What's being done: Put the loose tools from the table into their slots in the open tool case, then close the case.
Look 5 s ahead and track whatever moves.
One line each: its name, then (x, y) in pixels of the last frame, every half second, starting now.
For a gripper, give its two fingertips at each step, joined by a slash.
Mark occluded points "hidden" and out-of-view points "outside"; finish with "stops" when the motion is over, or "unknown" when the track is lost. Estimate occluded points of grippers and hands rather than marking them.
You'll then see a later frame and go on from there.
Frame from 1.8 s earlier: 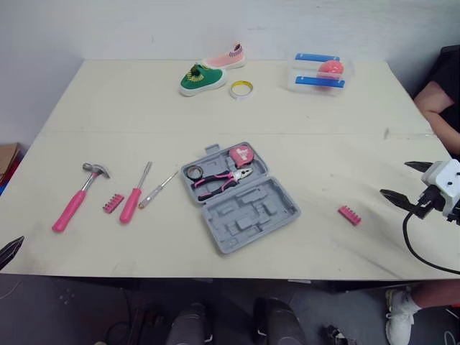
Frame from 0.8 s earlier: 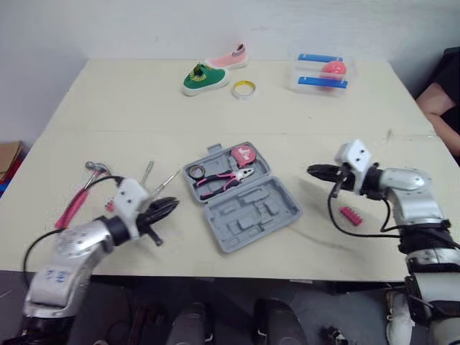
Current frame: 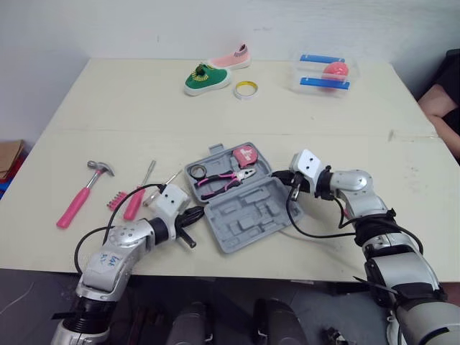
grey tool case: (244, 197) (251, 203) (257, 206) (255, 206) (256, 206) (257, 206) (257, 206) (255, 206) (253, 206) (254, 206) (257, 206)
clear tester screwdriver: (160, 190) (166, 188) (169, 187) (164, 188) (165, 188) (166, 188) (166, 188) (164, 189) (162, 189) (169, 184) (211, 186)
pink-handled hammer: (85, 192) (91, 188) (95, 187) (90, 189) (91, 189) (92, 188) (92, 188) (90, 189) (88, 190) (89, 189) (93, 186)
pink-handled screwdriver: (138, 195) (144, 193) (148, 191) (144, 193) (145, 193) (145, 193) (145, 193) (143, 193) (140, 193) (139, 191) (142, 189)
pink bit holder: (117, 201) (124, 198) (127, 196) (122, 198) (124, 198) (124, 198) (124, 198) hidden hidden hidden hidden
pink bit holder: (352, 216) (358, 219) hidden (359, 220) (360, 221) hidden hidden hidden (356, 218) (357, 219) (361, 221)
left gripper: (205, 207)/(206, 211) (213, 201)/(214, 203) (219, 198)/(219, 200) (191, 198)/(192, 200) (61, 199)/(63, 202) (72, 190)/(80, 201) (123, 177)/(140, 198) (146, 179)/(165, 200) (158, 185)/(174, 201) (163, 188)/(166, 192) (201, 187)/(203, 193)
right gripper: (273, 172)/(272, 175) (287, 189)/(286, 192) (296, 200)/(296, 203) (321, 193)/(319, 196) (409, 189)/(387, 211) (393, 180)/(370, 211) (346, 168)/(330, 205) (331, 168)/(317, 207) (323, 172)/(311, 212) (319, 176)/(309, 219) (324, 176)/(313, 217)

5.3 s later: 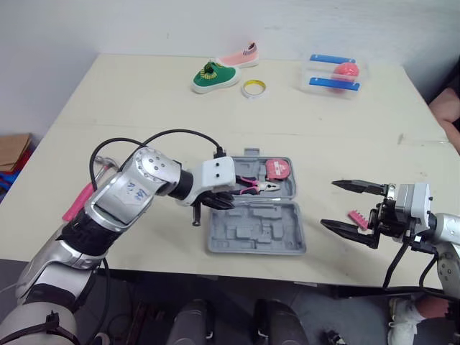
grey tool case: (257, 206) (257, 206) (257, 206) (257, 206) (257, 206) (257, 206) (256, 206) (256, 206) (253, 207) (248, 207) (247, 206)
clear tester screwdriver: (248, 202) (247, 205) (248, 205) (247, 206) (249, 206) (247, 206) (245, 208) (245, 208) (242, 208) (237, 209) (236, 209)
pink-handled hammer: (91, 187) (93, 185) (94, 184) (94, 185) (97, 184) (94, 185) (94, 187) (94, 188) (91, 189) (83, 193) (81, 194)
pink-handled screwdriver: hidden hidden (144, 188) hidden (145, 189) (143, 190) (142, 191) (142, 192) (139, 193) (132, 197) (130, 197)
pink bit holder: hidden hidden (127, 194) hidden (128, 193) (126, 194) (125, 196) (126, 197) (122, 198) (115, 202) (113, 203)
left gripper: (234, 199)/(235, 207) (234, 202)/(235, 208) (238, 205)/(240, 211) (250, 190)/(253, 201) (258, 191)/(259, 194) (253, 203)/(254, 206) (250, 204)/(251, 208) (206, 192)/(213, 204) (142, 172)/(159, 196) outside outside
right gripper: (331, 183)/(321, 221) (328, 186)/(318, 225) (328, 186)/(317, 224) (329, 189)/(318, 228) (329, 190)/(318, 228) (331, 190)/(318, 227) (333, 193)/(320, 230) (357, 193)/(341, 228) (414, 197)/(395, 230) (450, 202)/(436, 236) (400, 189)/(387, 227)

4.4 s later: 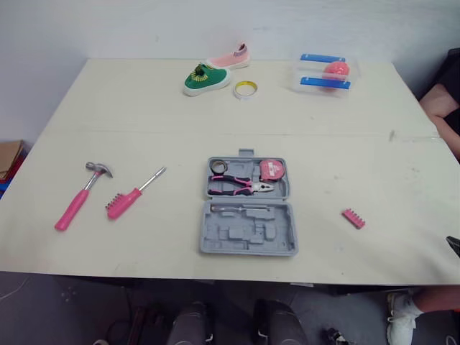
pink-handled hammer: (83, 193) (81, 194) (79, 195) (77, 196) (132, 191) (188, 187) (228, 190) (246, 206) (256, 216) (254, 217) (253, 218)
left gripper: outside outside outside (57, 202)/(85, 208) (113, 195)/(130, 205) (170, 188)/(176, 201) (211, 189)/(211, 203) (229, 201)/(230, 213) (240, 208)/(241, 222) (249, 198)/(251, 219) (263, 188)/(266, 212)
right gripper: (459, 205)/(446, 238) (410, 191)/(397, 229) (361, 178)/(347, 219) (311, 165)/(298, 210) (316, 170)/(305, 214) (321, 176)/(312, 219) (328, 183)/(319, 225) (338, 193)/(329, 233) (347, 202)/(337, 242) (348, 206)/(338, 246) (342, 201)/(332, 240)

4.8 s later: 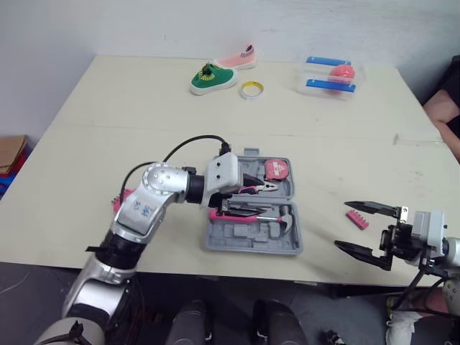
grey tool case: (254, 206) (254, 207) (255, 208) (255, 209) (252, 209) (250, 210) (247, 210) (244, 210) stops
clear tester screwdriver: (243, 207) (243, 208) (244, 210) (244, 211) (241, 212) (239, 212) (235, 213) (233, 213) stops
pink-handled hammer: (252, 218) (253, 220) (254, 221) (254, 223) (252, 224) (250, 225) (247, 225) (244, 225) stops
pink-handled screwdriver: (138, 192) (140, 193) (142, 194) (143, 195) (139, 197) (135, 200) (130, 202) (128, 203) stops
pink bit holder: (121, 197) (124, 198) (126, 198) (126, 200) (122, 202) (118, 205) (113, 207) (110, 208) stops
pink bit holder: (358, 219) (358, 221) (357, 222) (357, 223) (355, 223) (354, 222) (351, 220) (348, 218) (347, 217) stops
left gripper: (264, 183)/(267, 211) (262, 195)/(264, 214) (259, 207)/(261, 217) (241, 214)/(244, 218) (159, 200)/(175, 211) (78, 187)/(107, 204) (23, 193)/(52, 212) (22, 200)/(48, 219) (62, 191)/(89, 209) (78, 190)/(106, 203) (85, 192)/(113, 203)
right gripper: (344, 203)/(334, 242) (340, 197)/(329, 237) (336, 192)/(324, 231) (341, 189)/(327, 227) (384, 194)/(362, 227) (426, 200)/(396, 228) (451, 209)/(420, 238) (422, 202)/(397, 236) (353, 185)/(335, 221) (331, 186)/(317, 225) (326, 182)/(312, 222)

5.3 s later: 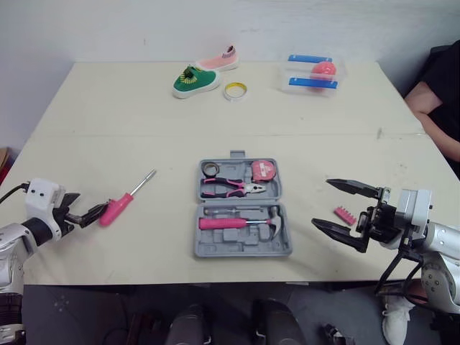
pink-handled screwdriver: (124, 202) (127, 202) (129, 201) (131, 200) (132, 200) (133, 199) stops
pink bit holder: (106, 208) (107, 207) (109, 206) (110, 188) (125, 185) (161, 203) (196, 222) (218, 233) stops
left gripper: (80, 194)/(109, 204) (90, 198)/(112, 207) (99, 202)/(115, 210) (104, 185)/(115, 195) (121, 182)/(129, 193) (157, 200)/(163, 210) (193, 219)/(197, 228) (215, 230)/(217, 237) (215, 229)/(216, 234) (215, 227)/(216, 231) (205, 219)/(208, 225)
right gripper: (326, 180)/(311, 220) (326, 183)/(312, 222) (326, 185)/(313, 224) (325, 186)/(312, 226) (321, 189)/(310, 230) (316, 196)/(307, 236) (310, 202)/(303, 243) (308, 207)/(302, 248) (310, 212)/(304, 252) (312, 215)/(307, 255) (330, 213)/(320, 250)

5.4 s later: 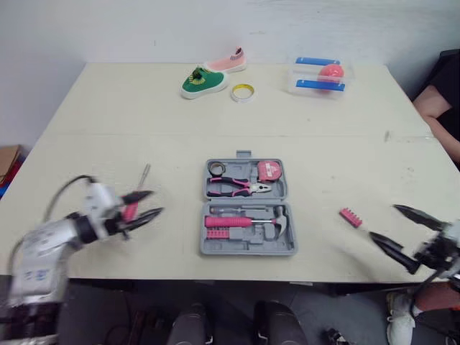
pink bit holder: (351, 218) (349, 217) (347, 216) (346, 215) (344, 214) (345, 212) (343, 214) (344, 218) (344, 219) (343, 220) (337, 219)
left gripper: (154, 191)/(164, 208) (106, 194)/(127, 213) (59, 196)/(91, 217) (129, 200)/(149, 231) (198, 203)/(207, 246) (198, 206)/(206, 248) stops
right gripper: (393, 206)/(369, 233) (417, 211)/(389, 233) (441, 216)/(410, 233) (401, 211)/(375, 229) (360, 206)/(341, 225) (357, 208)/(343, 219) (353, 213)/(345, 221) (357, 213)/(348, 229) (358, 208)/(349, 231) (348, 214)/(343, 228) (339, 215)/(336, 226)

